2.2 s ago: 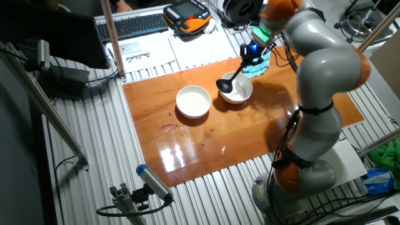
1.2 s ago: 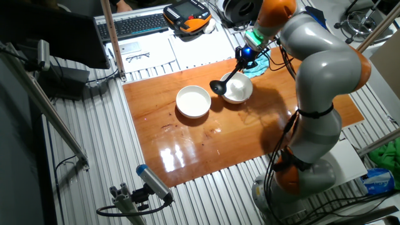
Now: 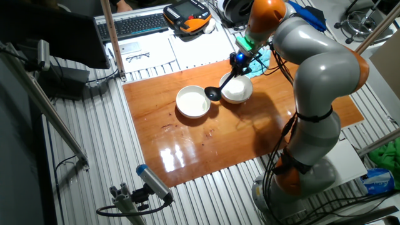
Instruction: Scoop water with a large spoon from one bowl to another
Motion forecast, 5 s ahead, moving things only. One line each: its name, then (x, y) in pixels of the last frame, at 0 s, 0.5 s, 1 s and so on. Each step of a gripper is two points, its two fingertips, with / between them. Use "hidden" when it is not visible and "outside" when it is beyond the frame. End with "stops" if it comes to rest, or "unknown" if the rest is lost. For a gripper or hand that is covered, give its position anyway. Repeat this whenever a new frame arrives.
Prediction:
black ladle: (223, 85) (222, 86) (220, 86) (219, 87) (218, 88) (217, 88) (217, 88) (217, 88) (216, 88) (212, 90) (209, 93)
gripper: (232, 73)/(235, 76) (230, 75)/(233, 78) (229, 77)/(231, 80) (227, 79)/(229, 82) (227, 80)/(229, 83) (227, 80)/(229, 83) (227, 80)/(229, 83) (227, 80)/(229, 83) (226, 80)/(228, 83) (221, 83)/(222, 86) (216, 86)/(218, 90)

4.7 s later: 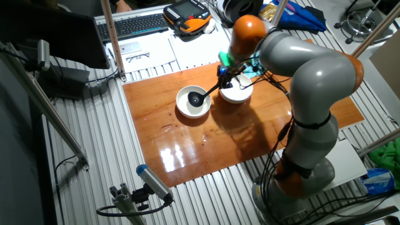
gripper: (219, 84)/(221, 88) (216, 86)/(217, 90) (213, 88)/(215, 92) (213, 89)/(215, 92) (212, 88)/(215, 92) (213, 87)/(216, 92) (217, 83)/(222, 90) (225, 83)/(227, 85) (229, 83)/(229, 83) (231, 83)/(231, 83) (233, 82)/(233, 82)

